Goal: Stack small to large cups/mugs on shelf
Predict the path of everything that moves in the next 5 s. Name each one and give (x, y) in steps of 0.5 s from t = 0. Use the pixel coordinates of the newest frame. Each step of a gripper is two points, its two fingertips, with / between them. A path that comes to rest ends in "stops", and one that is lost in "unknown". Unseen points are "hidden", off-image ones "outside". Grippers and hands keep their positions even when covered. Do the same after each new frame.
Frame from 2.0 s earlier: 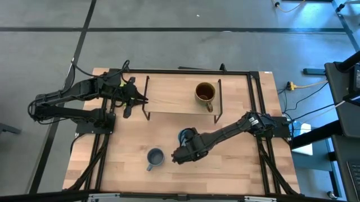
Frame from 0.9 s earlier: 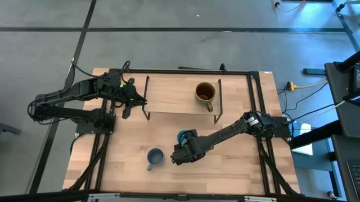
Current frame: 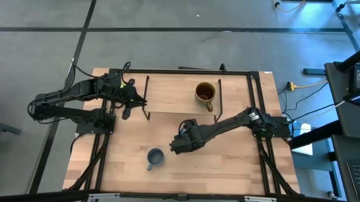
light blue mug: hidden (184, 140) (183, 140) (183, 139) (183, 139) (183, 139) (180, 131) (180, 119) (181, 112) stops
robot's left gripper: (147, 102)/(147, 104) (147, 102)/(147, 104) (147, 101)/(147, 104) (147, 101)/(147, 103) (147, 101)/(147, 103) (147, 101)/(147, 103) (150, 104)/(150, 106) (151, 104)/(151, 106) (150, 104)/(150, 106) (153, 108)/(153, 110) (154, 108)/(154, 110)
robot's right gripper: (191, 136)/(197, 135) (190, 136)/(196, 135) (190, 139)/(195, 137) (191, 140)/(196, 138) (190, 138)/(192, 138) (190, 137)/(191, 136) (183, 130)/(184, 129) (184, 115)/(185, 114) (184, 109)/(185, 109) (185, 109)/(185, 108) (184, 115)/(185, 114)

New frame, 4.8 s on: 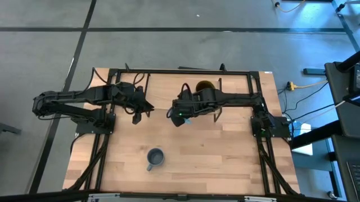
light blue mug: (181, 114) (181, 113) (181, 106) (174, 101) (175, 98) (177, 95) (179, 92) stops
robot's left gripper: (154, 108)/(154, 110) (154, 108)/(154, 110) (154, 109)/(154, 111) (155, 108)/(155, 110) (156, 107)/(156, 109) (160, 94)/(160, 96) (168, 86)/(169, 88) (166, 83)/(166, 84) (168, 87)/(169, 88) stops
robot's right gripper: (184, 111)/(185, 110) (187, 109)/(187, 108) (186, 101)/(186, 101) (181, 95)/(181, 94) (186, 93)/(187, 93) (185, 92)/(186, 92) (186, 88)/(186, 88) stops

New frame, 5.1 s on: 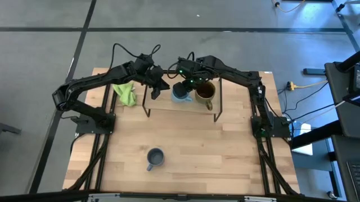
robot's left gripper: (170, 87)/(170, 88) (170, 87)/(170, 88) (169, 87)/(169, 89) (169, 92)/(169, 93) (169, 93)/(169, 95) stops
robot's right gripper: (186, 89)/(187, 89) (185, 90)/(186, 89) (185, 83)/(187, 82) (193, 86)/(193, 86) (191, 97)/(191, 97) (190, 100)/(190, 100) (191, 97)/(191, 97) (190, 96)/(190, 96) (191, 95)/(191, 95) (189, 96)/(189, 96) (187, 97)/(187, 97)

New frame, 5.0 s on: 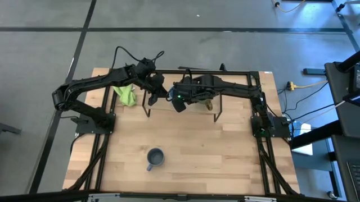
robot's left gripper: (170, 96)/(169, 97) (169, 92)/(169, 93) (169, 91)/(169, 93) (170, 90)/(170, 92) (170, 90)/(170, 91) (168, 89)/(168, 90) (161, 93)/(160, 95) (145, 120)/(145, 121) (144, 145)/(144, 147) (143, 143)/(143, 145) (155, 143)/(156, 145)
robot's right gripper: (187, 97)/(187, 97) (185, 99)/(185, 99) (185, 99)/(185, 99) (184, 99)/(184, 99) (184, 100)/(184, 100) (184, 100)/(185, 99) (185, 98)/(189, 96) (181, 117)/(185, 114) (190, 123)/(193, 119) (191, 129)/(195, 125) (193, 138)/(197, 134)

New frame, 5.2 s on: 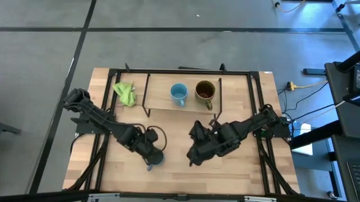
gray mug: (155, 158) (155, 158) (157, 160) (157, 157) (157, 150) (156, 144) stops
robot's left gripper: (150, 147)/(151, 149) (147, 151)/(150, 154) (153, 152)/(155, 155) (153, 151)/(155, 154) (153, 152)/(154, 153) (152, 144)/(153, 144) (149, 133)/(150, 134) (147, 133)/(149, 134) (146, 133)/(147, 134) (148, 133)/(150, 135) (148, 135)/(151, 138)
robot's right gripper: (195, 142)/(198, 138) (196, 146)/(199, 142) (196, 146)/(199, 142) (196, 146)/(199, 142) (195, 142)/(198, 138) (193, 135)/(196, 131) stops

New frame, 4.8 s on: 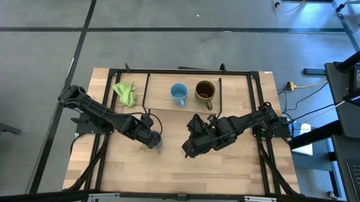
gray mug: (154, 140) (157, 143) (155, 144) (155, 144) (154, 144) (153, 142) (152, 121) (155, 97) (157, 94) stops
robot's left gripper: (146, 133)/(149, 136) (148, 136)/(151, 138) (149, 135)/(152, 137) (150, 135)/(152, 138) (150, 135)/(152, 139) (151, 136)/(151, 136) (146, 108)/(146, 108) (151, 85)/(151, 85) (153, 84)/(153, 84) (156, 86)/(156, 86) (154, 87)/(154, 87)

